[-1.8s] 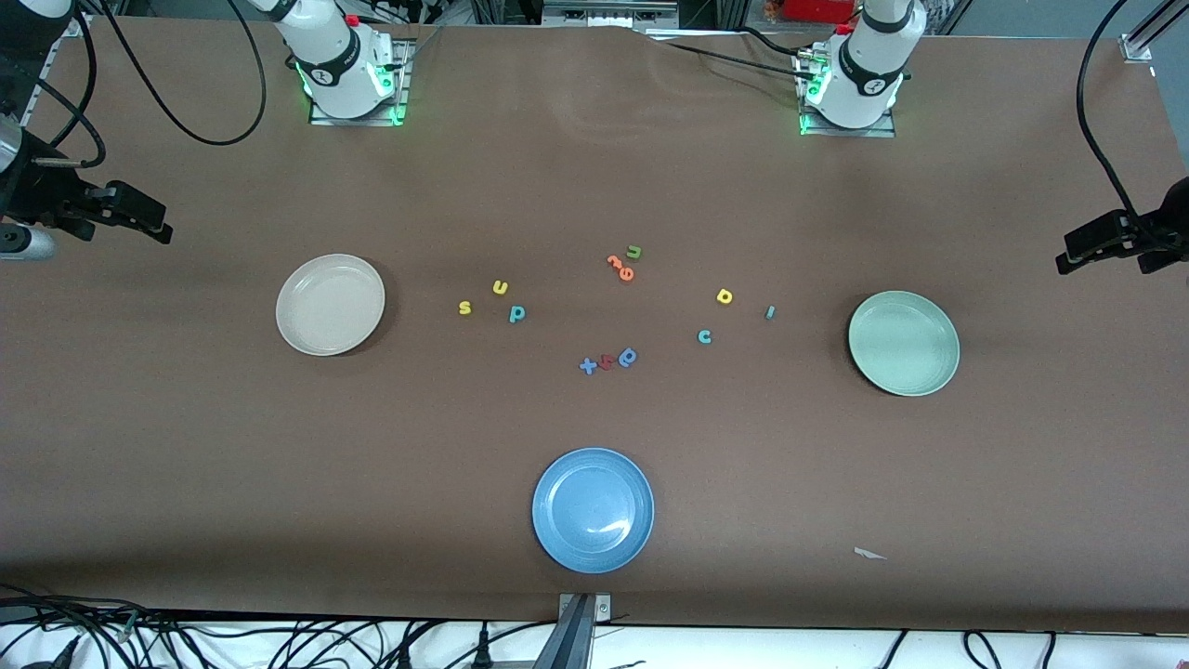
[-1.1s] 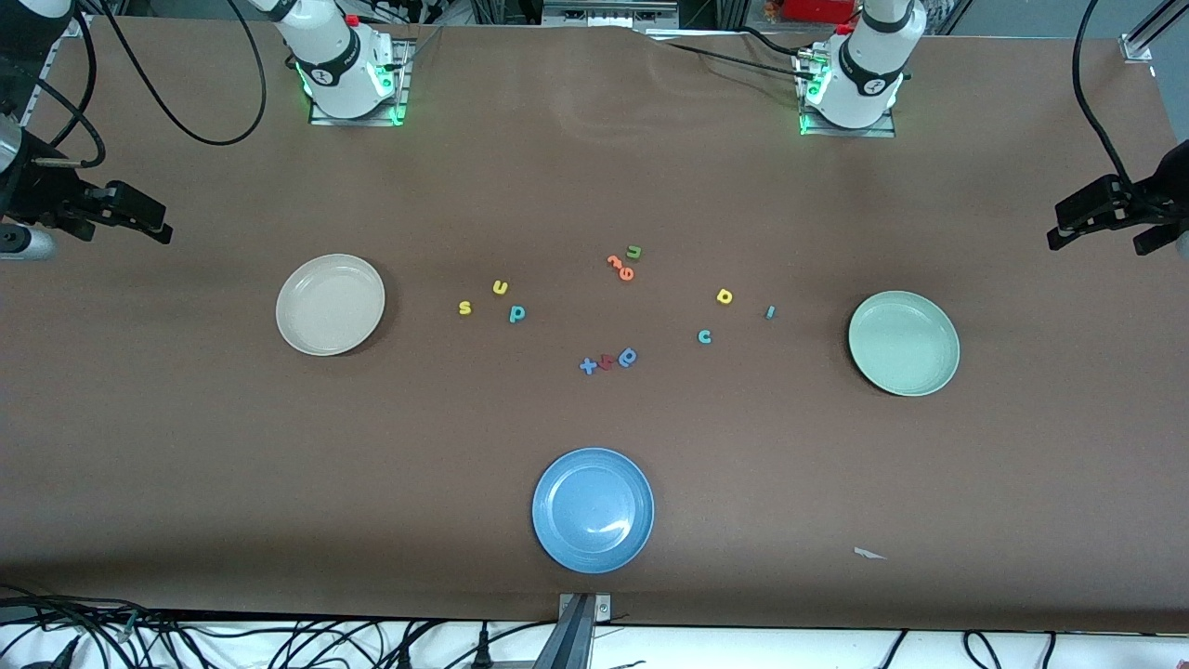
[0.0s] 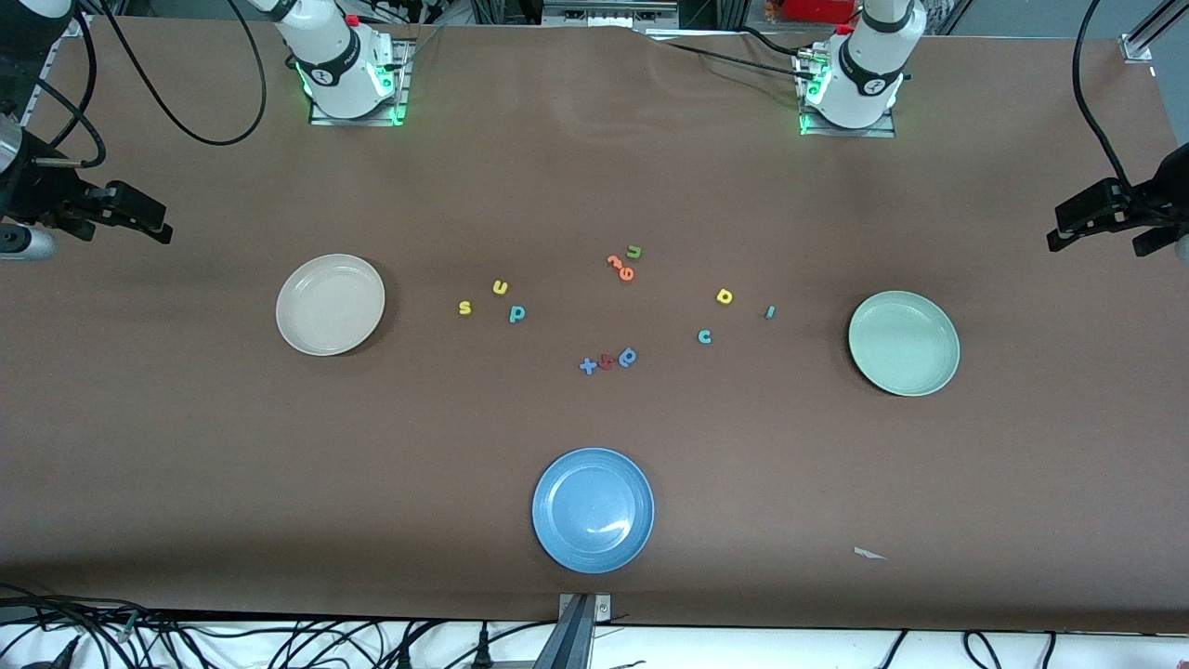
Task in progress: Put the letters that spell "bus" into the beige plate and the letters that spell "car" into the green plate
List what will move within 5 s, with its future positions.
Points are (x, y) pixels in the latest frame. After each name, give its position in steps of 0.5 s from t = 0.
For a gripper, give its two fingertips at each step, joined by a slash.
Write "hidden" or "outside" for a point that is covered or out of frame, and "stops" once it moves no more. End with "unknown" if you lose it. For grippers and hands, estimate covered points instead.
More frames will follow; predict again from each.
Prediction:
robot's left gripper: (1051, 243)/(1132, 248) (1051, 247)/(1130, 251) (1045, 253)/(1122, 257) (1043, 254)/(1121, 257) (1035, 260)/(1111, 264) stops

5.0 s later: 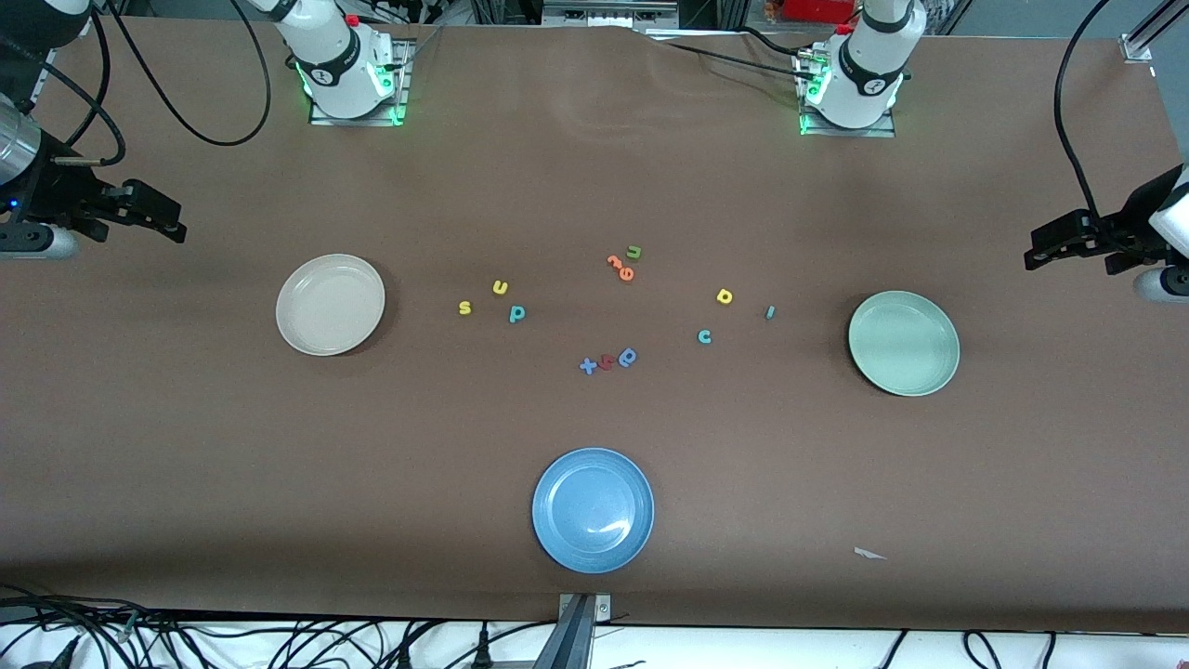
yellow letter s: (464, 308) (464, 308) (464, 308) (464, 308) (464, 308) (464, 308) (464, 308) (464, 308) (464, 308) (462, 308) (415, 305)
robot's left gripper: (1028, 262)/(1104, 266) (1026, 264)/(1101, 268) (1002, 272)/(1074, 278) (890, 300)/(953, 306) (805, 333)/(859, 338) (763, 315)/(808, 320) (759, 313)/(801, 317) (760, 312)/(786, 315) (761, 310)/(781, 312) stops
robot's right gripper: (109, 236)/(180, 236) (109, 236)/(180, 236) (122, 237)/(194, 236) (204, 252)/(272, 246) (295, 279)/(356, 271) (386, 298)/(440, 295) (427, 306)/(458, 307) (439, 303)/(470, 303) (451, 307)/(475, 307) (458, 309)/(468, 309) (423, 312)/(434, 311)

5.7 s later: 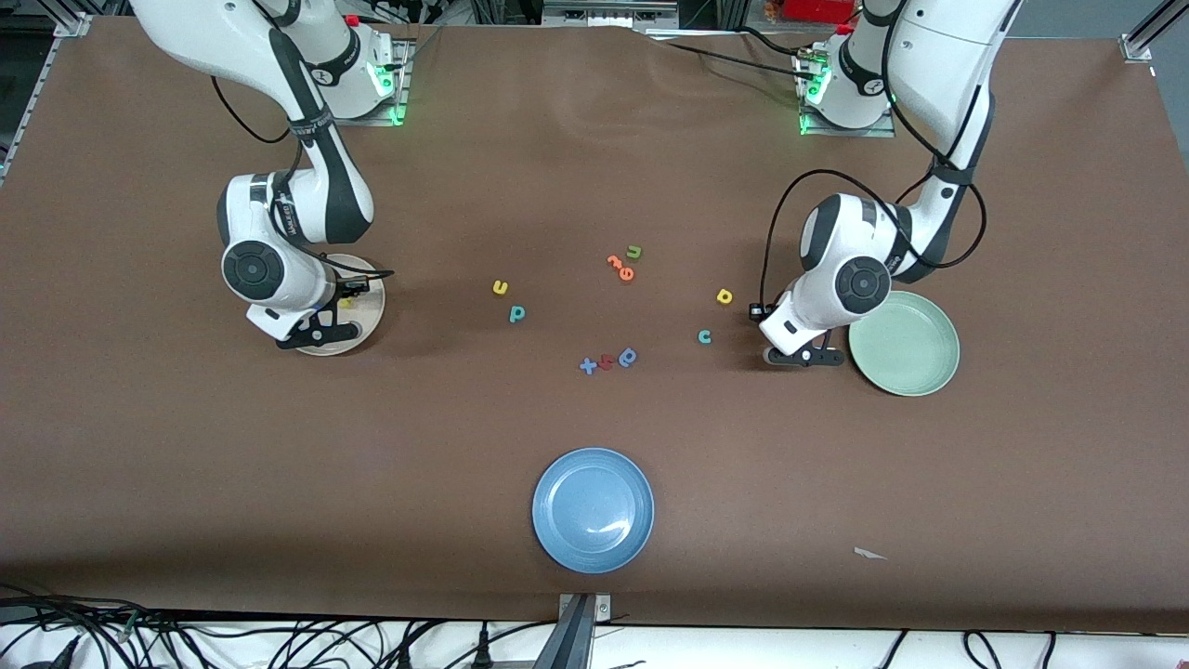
yellow letter u: (500, 286) (500, 286) (500, 286) (500, 286) (500, 286) (500, 286) (500, 286) (471, 298) hidden hidden hidden
robot's left gripper: (767, 320)/(772, 320) (855, 298)/(860, 298) (939, 305)/(945, 305) (948, 321)/(953, 321) (928, 331)/(933, 331) (898, 339)/(934, 339) (781, 324)/(831, 314) (717, 302)/(762, 295) (711, 284)/(753, 280) (708, 297)/(750, 291) (709, 302)/(742, 298)
robot's right gripper: (331, 295)/(351, 293) (343, 299)/(393, 295) (428, 281)/(474, 288) (465, 281)/(496, 288) (480, 280)/(508, 287) (486, 286)/(510, 292) (494, 289)/(506, 292) (475, 298)/(487, 300) (382, 300)/(396, 301) (312, 288)/(326, 287) (298, 292)/(335, 289)

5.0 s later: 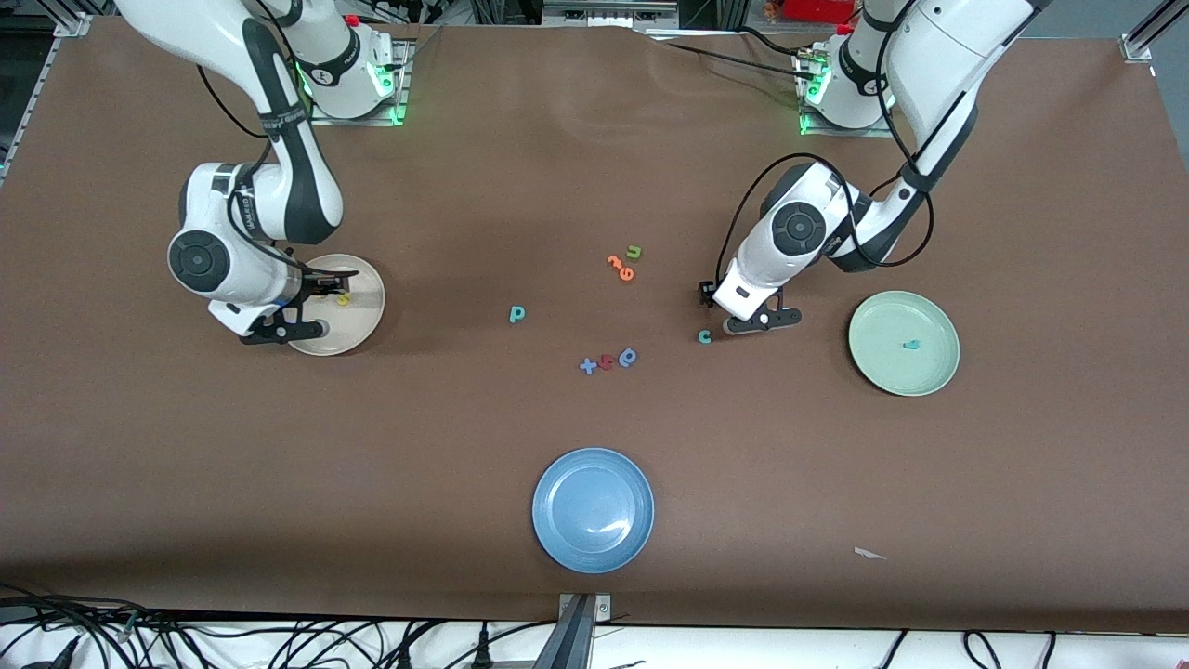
robot's left gripper: (709, 302)/(741, 298) (710, 298)/(737, 294) (714, 297)/(733, 294) (714, 300)/(732, 297) (714, 300)/(731, 297) (714, 299)/(731, 296) (719, 302)/(734, 299) (813, 316)/(831, 312) (906, 328)/(923, 325) (867, 342)/(896, 338) (789, 340)/(837, 324)
robot's right gripper: (301, 293)/(338, 289) (385, 290)/(421, 291) (485, 296)/(512, 296) (498, 312)/(523, 312) (505, 315)/(527, 314) (508, 313)/(522, 312) (411, 316)/(426, 314) (337, 309)/(352, 307) (314, 313)/(348, 310) (307, 320)/(362, 313) (227, 313)/(296, 306)

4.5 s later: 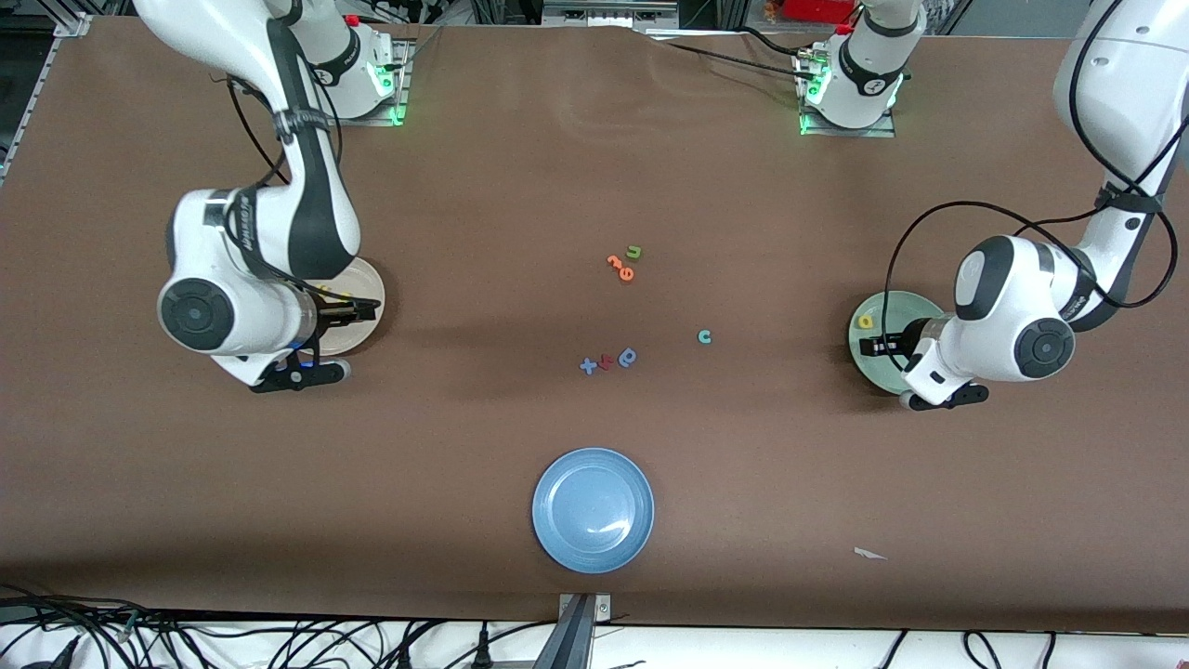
robot's left gripper: (865, 343)/(897, 339) (779, 341)/(827, 324) (705, 348)/(746, 328) (691, 352)/(729, 332) (691, 347)/(718, 333) (699, 349)/(718, 340) (696, 347)/(715, 338) (698, 344)/(708, 340) (704, 349)/(713, 345) (758, 372)/(767, 366) (883, 346)/(894, 342)
robot's right gripper: (306, 321)/(361, 314) (214, 312)/(285, 306) (166, 319)/(242, 315) (140, 282)/(212, 274) (134, 237)/(208, 236) (119, 238)/(193, 240) (126, 246)/(199, 247) (103, 239)/(175, 241) stops

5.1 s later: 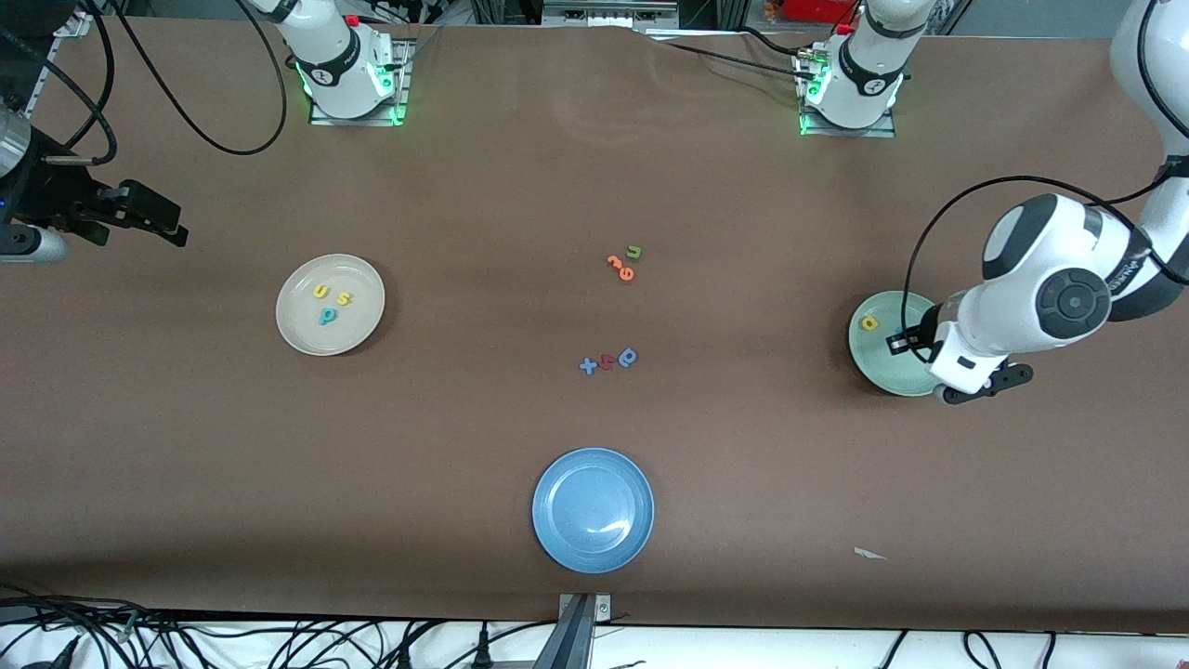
robot's left gripper: (898, 341)/(908, 337) (894, 329)/(914, 323) (937, 355)/(989, 336) (996, 352)/(1056, 327) (1040, 349)/(1106, 326) (1028, 353)/(1095, 332) (1027, 345)/(1094, 329) (1045, 334)/(1112, 320) (1034, 322)/(1103, 313) (1044, 312)/(1115, 305) (1050, 310)/(1122, 303)

